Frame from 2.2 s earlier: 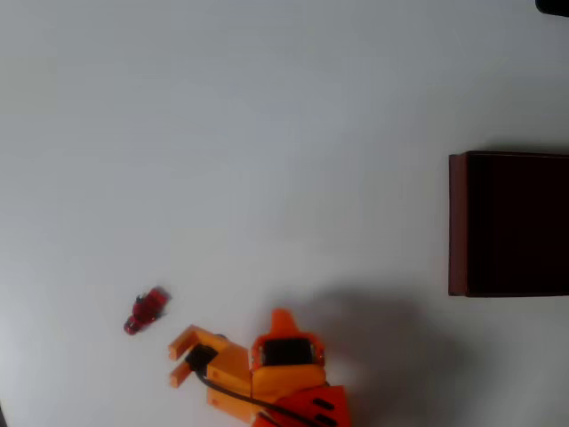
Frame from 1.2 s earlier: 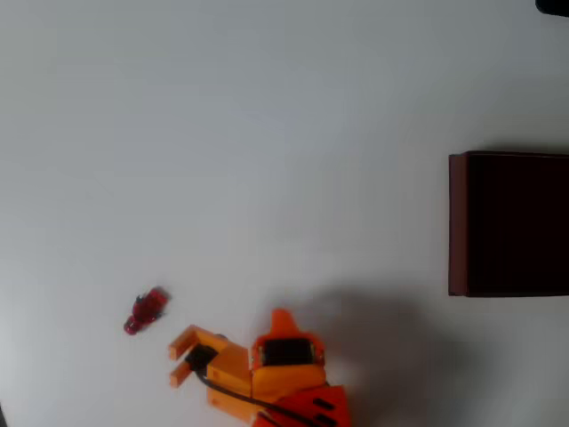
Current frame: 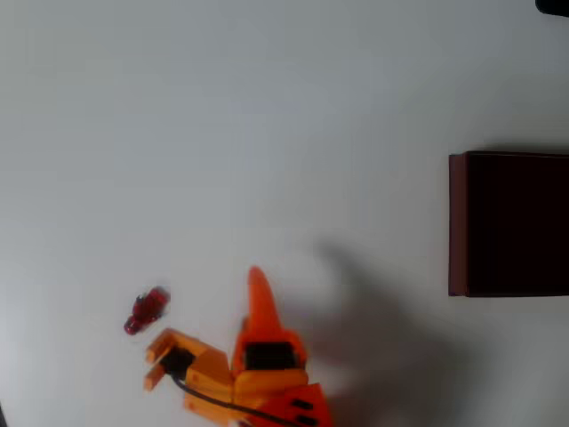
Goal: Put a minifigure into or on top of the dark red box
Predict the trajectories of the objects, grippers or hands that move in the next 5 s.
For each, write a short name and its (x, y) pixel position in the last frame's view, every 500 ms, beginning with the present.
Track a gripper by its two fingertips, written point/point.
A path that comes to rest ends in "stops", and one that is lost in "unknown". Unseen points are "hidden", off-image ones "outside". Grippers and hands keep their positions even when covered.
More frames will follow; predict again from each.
gripper: (256, 317)/(263, 273) (228, 320)/(237, 302) (235, 328)/(260, 310) (240, 349)/(279, 344) (225, 365)/(263, 376) (177, 352)/(217, 370) (150, 336)/(191, 359) (124, 323)/(162, 349) (109, 312)/(146, 337) (119, 312)/(155, 337) (121, 306)/(157, 330)

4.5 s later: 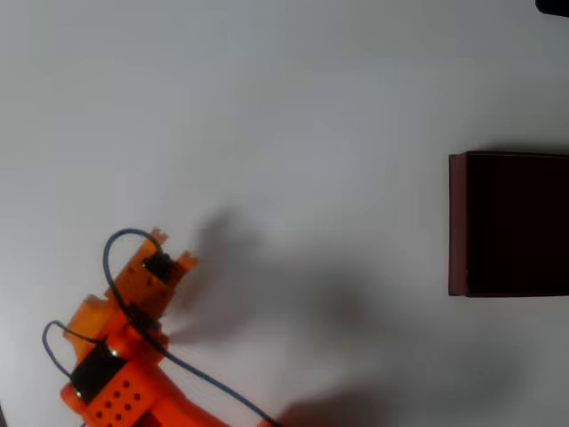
red minifigure: hidden hidden hidden hidden hidden hidden hidden (312, 244) (361, 227) (409, 210) hidden
gripper: (119, 312)/(155, 337) (121, 306)/(157, 330) (127, 310)/(157, 330) (123, 317)/(148, 332) (122, 317)/(131, 321) (159, 335)/(169, 338) (218, 322)/(230, 323) (282, 288)/(294, 284) (355, 259)/(367, 254) (439, 222)/(451, 217) (515, 223)/(526, 220)

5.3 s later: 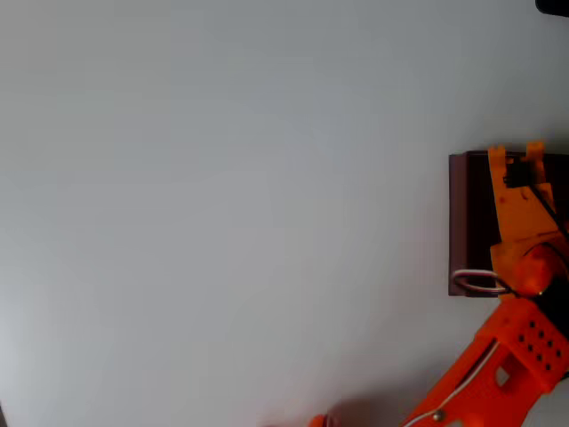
gripper: (519, 237)/(529, 234) (510, 245)/(535, 241) (490, 252)/(522, 243) (405, 264)/(436, 250) (313, 276)/(339, 256) (269, 309)/(275, 296) (234, 305)/(234, 305) (261, 321)/(261, 321) (267, 320)/(267, 320) stops

